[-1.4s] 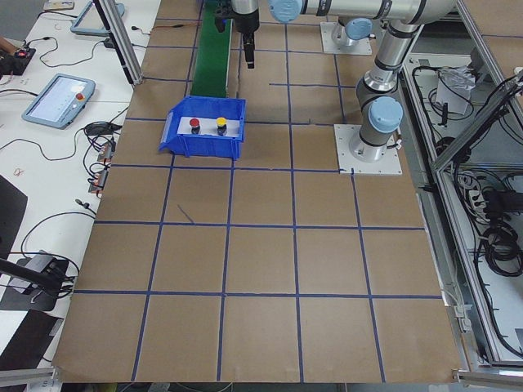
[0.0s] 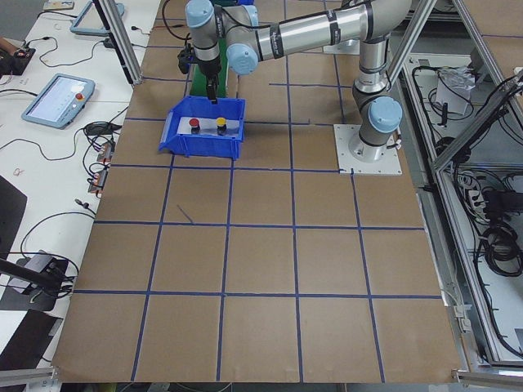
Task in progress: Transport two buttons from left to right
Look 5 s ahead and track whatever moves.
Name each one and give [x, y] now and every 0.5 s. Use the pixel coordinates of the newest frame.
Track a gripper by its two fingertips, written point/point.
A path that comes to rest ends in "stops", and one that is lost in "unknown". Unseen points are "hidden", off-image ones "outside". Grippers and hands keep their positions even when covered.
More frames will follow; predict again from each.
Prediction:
yellow push button: [221, 126] [221, 126] [221, 126] [221, 126] [221, 124] [218, 113] [216, 102] [214, 91] [211, 80] stops
robot's left gripper: [216, 103]/[217, 86] [210, 119]/[213, 102] [217, 128]/[220, 112] [220, 131]/[222, 116] [220, 128]/[221, 119] [216, 120]/[217, 112] [214, 101]/[215, 93] [213, 81]/[213, 73] [210, 78]/[210, 71] [211, 80]/[211, 73] [210, 82]/[209, 75]

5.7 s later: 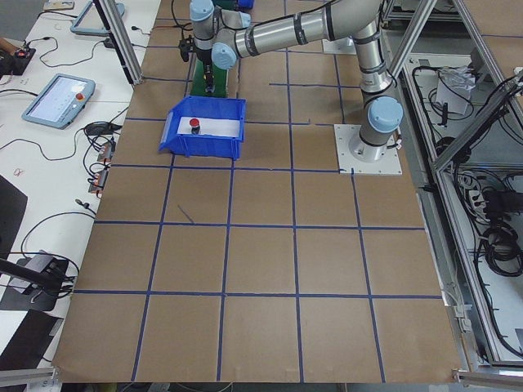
yellow push button: [209, 85] [209, 82] [209, 80] [209, 78] hidden hidden hidden hidden [211, 68] hidden hidden
red push button: [195, 126] [195, 126] [195, 126] [195, 126] [195, 126] [195, 126] [195, 126] [196, 122] [201, 104] [203, 93] [203, 87]
robot's left gripper: [210, 85]/[208, 73] [205, 83]/[203, 67] [197, 99]/[197, 82] [197, 119]/[199, 102] [200, 127]/[201, 111] [198, 131]/[199, 114] [195, 133]/[196, 118] [195, 128]/[195, 121] [198, 112]/[199, 105] [208, 83]/[208, 76] [206, 82]/[206, 75]

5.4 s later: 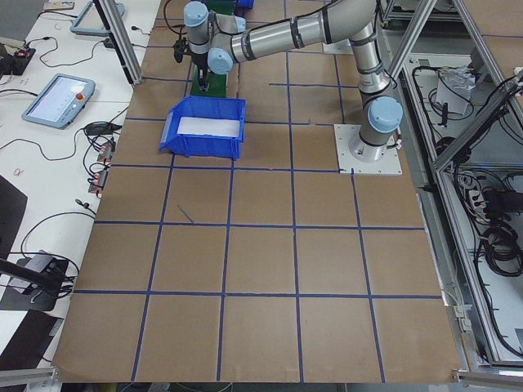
yellow push button: hidden hidden hidden [212, 58] [212, 57] [212, 55] [213, 53] [213, 51] [213, 49] stops
red push button: [203, 83] [204, 82] [205, 82] [206, 81] [206, 79] [206, 77] [207, 75] [207, 74] [207, 71] stops
robot's left gripper: [205, 85]/[205, 78] [206, 87]/[206, 79] [206, 85]/[208, 69] [225, 77]/[225, 60] [248, 63]/[247, 46] stops

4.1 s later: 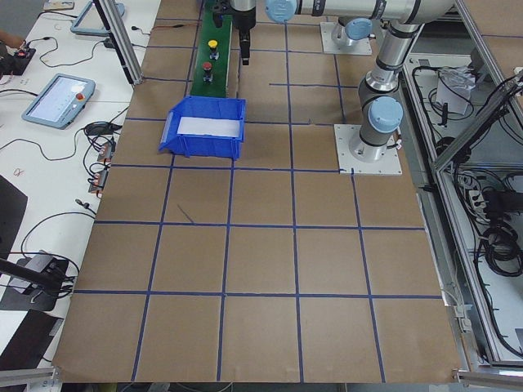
yellow push button: [213, 49] [214, 47] [214, 46] [214, 44] [214, 42] [214, 41] [215, 39] [215, 38] [215, 36] stops
red push button: [208, 71] [208, 69] [208, 68] [208, 66] [208, 64] [208, 62] [209, 60] [209, 58] [210, 56] stops

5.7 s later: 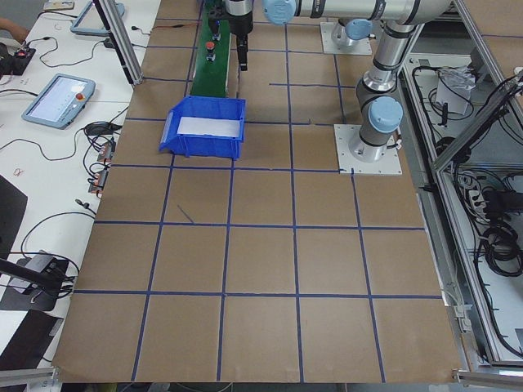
yellow push button: [216, 30] [216, 29] [217, 27] [217, 26] [217, 24] [217, 23] [217, 22] [217, 20] [217, 18] stops
red push button: [210, 51] [210, 49] [211, 47] [211, 45] [212, 43] [212, 42] [212, 40] [212, 38] [212, 36] stops

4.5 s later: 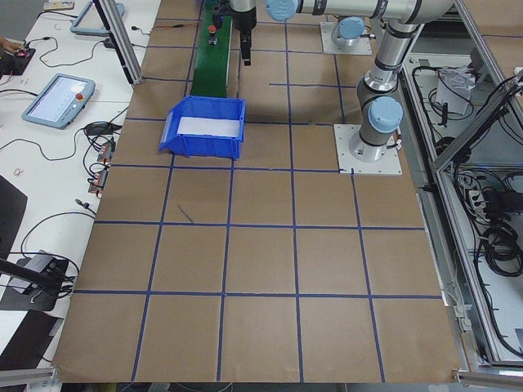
red push button: [212, 34] [212, 33] [213, 31] [213, 30] [214, 28] [214, 26] [214, 25] [214, 23] [215, 22] stops
robot's right gripper: outside outside outside outside [228, 4]/[212, 0] [230, 8]/[214, 5] [230, 10]/[215, 7] [227, 10]/[216, 7] [222, 3]/[216, 1] outside outside

